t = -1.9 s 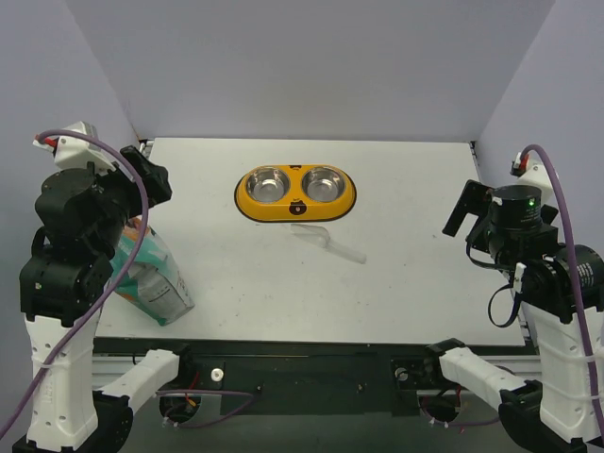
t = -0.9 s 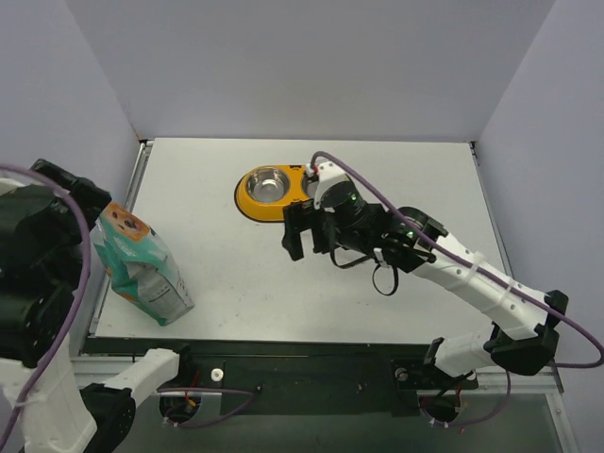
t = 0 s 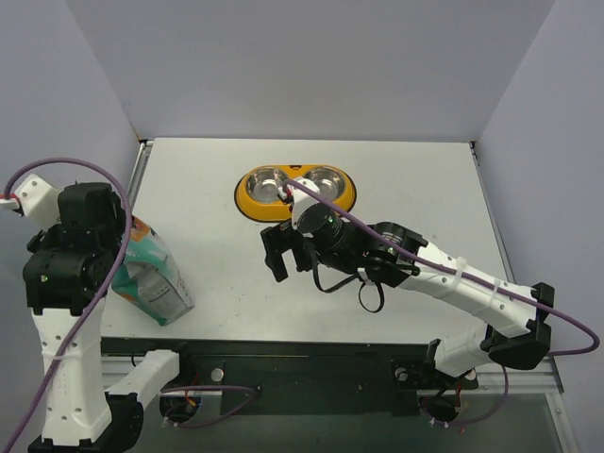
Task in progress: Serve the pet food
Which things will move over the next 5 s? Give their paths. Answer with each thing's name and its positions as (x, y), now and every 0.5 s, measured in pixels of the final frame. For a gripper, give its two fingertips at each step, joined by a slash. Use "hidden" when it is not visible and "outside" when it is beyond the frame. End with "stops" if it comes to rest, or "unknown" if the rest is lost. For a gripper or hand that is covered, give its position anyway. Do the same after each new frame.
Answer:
teal pet food bag: (145, 268) (148, 269) (161, 274) (177, 275) (195, 274) (221, 265) (222, 265) stops
robot's left gripper: (84, 247)/(110, 217) (114, 236)/(114, 236) (145, 242)/(145, 242) (160, 245)/(160, 245) (185, 242)/(185, 242) (226, 226)/(226, 226) (186, 232)/(199, 211) (191, 225)/(201, 209) (199, 220)/(206, 211) (205, 222)/(208, 218) (209, 218)/(213, 212)
robot's right gripper: (267, 262)/(305, 239) (243, 274)/(277, 245) (186, 291)/(219, 261) (179, 277)/(206, 251) (212, 261)/(214, 258) (251, 244)/(253, 241) (251, 251)/(254, 248) (251, 257)/(254, 254) (251, 259)/(254, 256) stops

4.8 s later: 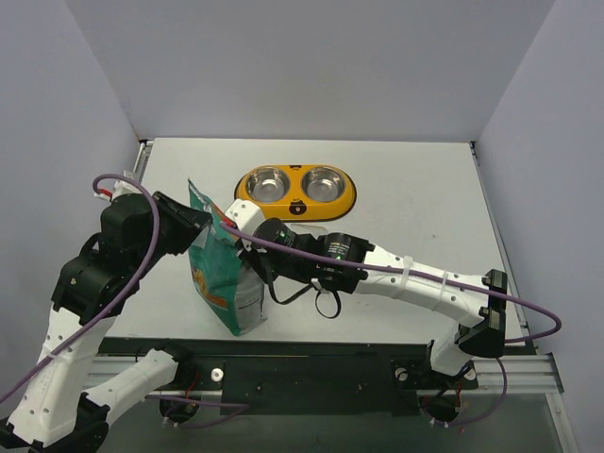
robot's left gripper: (207, 220)/(211, 215) (211, 213)/(211, 213) (205, 223)/(205, 223) (211, 222)/(211, 222) (210, 224)/(210, 224) (212, 229)/(212, 229) (212, 233)/(212, 233) (208, 239)/(208, 239) (207, 238)/(207, 238) (205, 238)/(205, 238) (201, 242)/(207, 233)
robot's right gripper: (250, 262)/(252, 259) (248, 264)/(251, 261) (241, 260)/(259, 245) (213, 220)/(243, 207) (212, 229)/(228, 221) (214, 237)/(230, 228) (222, 236)/(227, 233) (238, 231)/(242, 229) (224, 238)/(235, 230) (228, 233)/(232, 230) (220, 238)/(224, 235)

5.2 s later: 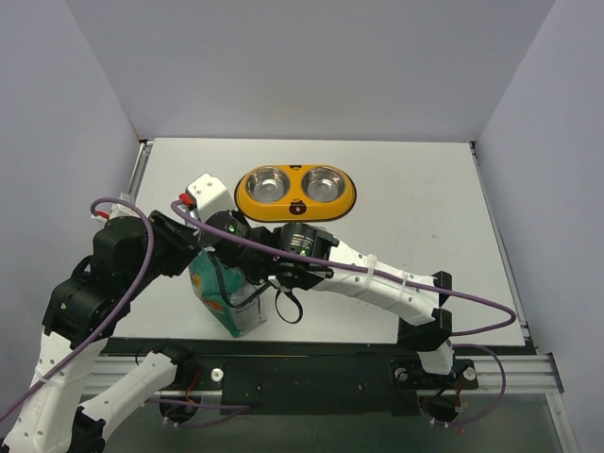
teal pet food bag: (223, 268) (220, 263) (217, 257) (214, 252) (224, 254) (223, 253) (219, 252) (201, 245) (182, 233) (196, 245) (204, 251)
robot's left gripper: (202, 244)/(211, 234) (201, 234)/(201, 234) (171, 215)/(171, 215) (206, 208)/(206, 208) (225, 211)/(225, 211) (218, 213)/(220, 213) (210, 214)/(210, 214) (167, 203)/(167, 203) (171, 193)/(171, 193) (220, 223)/(220, 223) (221, 223)/(221, 223)
robot's right gripper: (220, 238)/(223, 235) (227, 227)/(230, 225) (225, 218)/(228, 216) (250, 224)/(274, 213) (262, 213)/(287, 211) (261, 223)/(264, 222) (256, 221)/(259, 220) (223, 212)/(227, 212) (222, 211)/(225, 211) (262, 248)/(277, 245) (246, 243)/(267, 230)

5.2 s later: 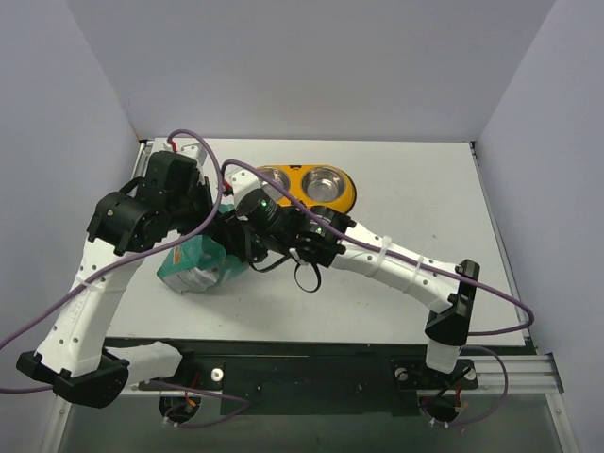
teal pet food bag: (204, 251) (207, 250) (212, 249) (218, 248) (229, 244) (233, 244) (232, 244) (232, 245) (232, 247) stops
clear plastic scoop: hidden hidden hidden (326, 242) (326, 242) (326, 242) (328, 243) (336, 244) (356, 251) (364, 264) (358, 270)
robot's left gripper: (219, 223)/(219, 223) (219, 223)/(219, 223) (220, 221)/(220, 221) (225, 220)/(225, 220) (242, 211)/(242, 211) (249, 211)/(249, 211) (247, 212)/(247, 212) (246, 213)/(246, 213) (242, 219)/(242, 219) (255, 224)/(255, 224) (252, 223)/(252, 223)
robot's right gripper: (236, 243)/(250, 234) (253, 217)/(256, 216) (252, 215)/(258, 213) (309, 216)/(343, 208) (336, 239)/(361, 238) (326, 247)/(345, 243) (319, 255)/(335, 249) (331, 252)/(338, 251) (353, 264)/(361, 264) (352, 262)/(360, 262) (345, 269)/(353, 267)

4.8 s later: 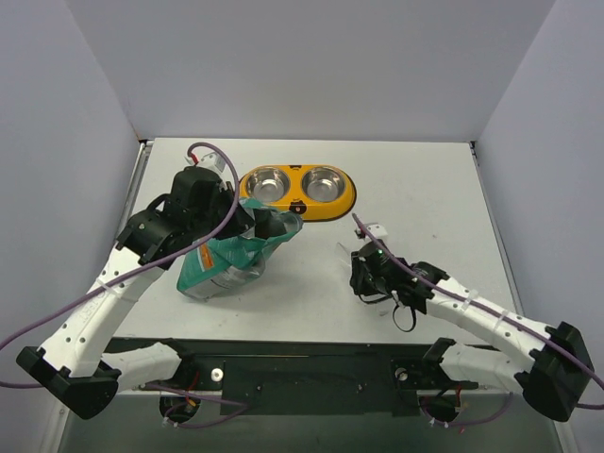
teal pet food bag: (236, 249) (233, 249) (232, 249) (233, 250) (237, 253) (241, 256) (240, 257) (238, 258) (247, 259) (260, 259) (267, 259)
clear plastic scoop: (361, 273) (353, 267) (348, 254) (351, 249) (365, 256) (368, 261) (340, 256) (311, 252) (302, 242) (306, 237) (308, 236)
robot's left gripper: (253, 222)/(253, 222) (247, 222)/(247, 222) (244, 225)/(244, 225) (245, 227)/(245, 227) (250, 229)/(250, 229) (265, 235)/(265, 235) (263, 233)/(263, 233) (259, 230)/(259, 230) (273, 231)/(273, 231) (297, 229)/(297, 229) (299, 233)/(299, 233)
robot's right gripper: (353, 282)/(361, 280) (342, 266)/(349, 264) (339, 275)/(354, 273) (341, 270)/(348, 270) (342, 275)/(350, 274) (375, 287)/(383, 285) (342, 285)/(350, 282) (321, 268)/(329, 266) (310, 250)/(318, 249) (315, 244)/(323, 244) (323, 254)/(331, 254)

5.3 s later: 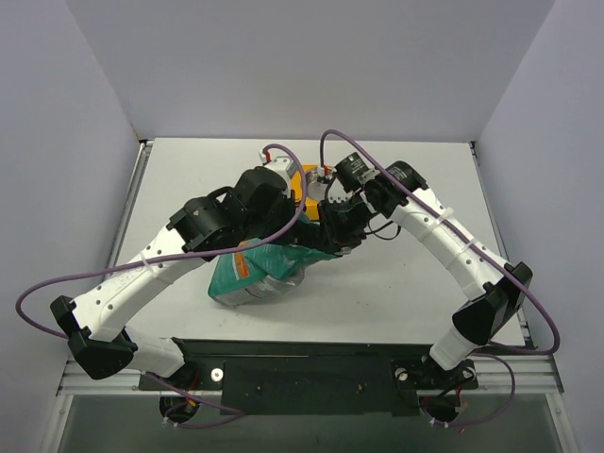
teal pet food bag: (267, 260) (249, 265) (231, 266) (221, 263) (218, 261) stops
clear plastic scoop: hidden hidden hidden hidden hidden (255, 241) (260, 242) (263, 246) (264, 243) (264, 239) (267, 236)
robot's left gripper: (301, 233)/(301, 233) (301, 238)/(301, 238) (272, 240)/(272, 240) (246, 229)/(246, 229) (228, 222)/(228, 222) (223, 220)/(223, 220) (217, 218)/(217, 218) (219, 218)/(219, 218) stops
robot's right gripper: (322, 257)/(329, 256) (296, 269)/(303, 269) (254, 261)/(259, 263) (247, 247)/(249, 252) (257, 247)/(259, 251) (261, 247)/(263, 251) (269, 250)/(271, 254) (273, 255)/(279, 256) (279, 252)/(284, 252) (275, 242)/(279, 245) (278, 237)/(280, 241)

